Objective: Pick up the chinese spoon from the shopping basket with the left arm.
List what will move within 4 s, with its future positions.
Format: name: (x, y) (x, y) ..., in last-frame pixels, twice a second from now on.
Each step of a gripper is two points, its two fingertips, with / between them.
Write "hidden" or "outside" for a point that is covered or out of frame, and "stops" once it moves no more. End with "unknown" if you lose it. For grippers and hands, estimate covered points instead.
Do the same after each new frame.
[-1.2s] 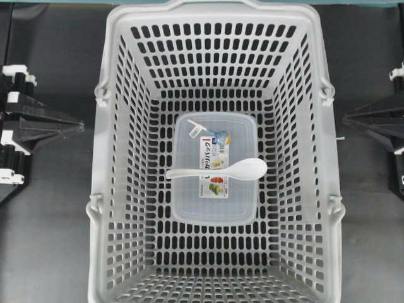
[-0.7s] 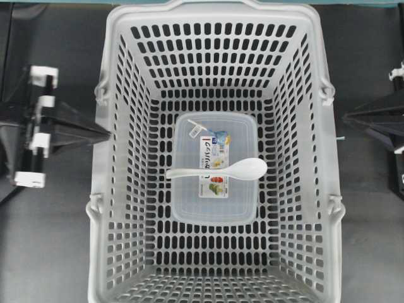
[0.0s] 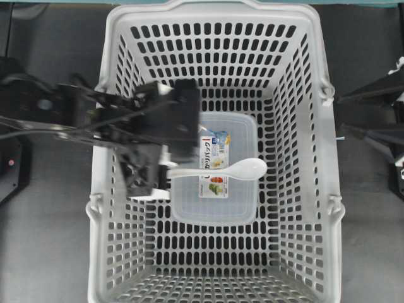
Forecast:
white chinese spoon: (221, 171) (221, 171) (221, 171) (223, 172) (225, 169) (225, 160) (225, 151) stops
robot's left gripper: (192, 154)/(192, 158) (206, 152)/(204, 179) (209, 153)/(207, 195) (210, 172)/(209, 181) (220, 154)/(220, 164) (218, 140)/(218, 152) (214, 141)/(215, 153) (213, 143)/(214, 154) (211, 145)/(211, 157)

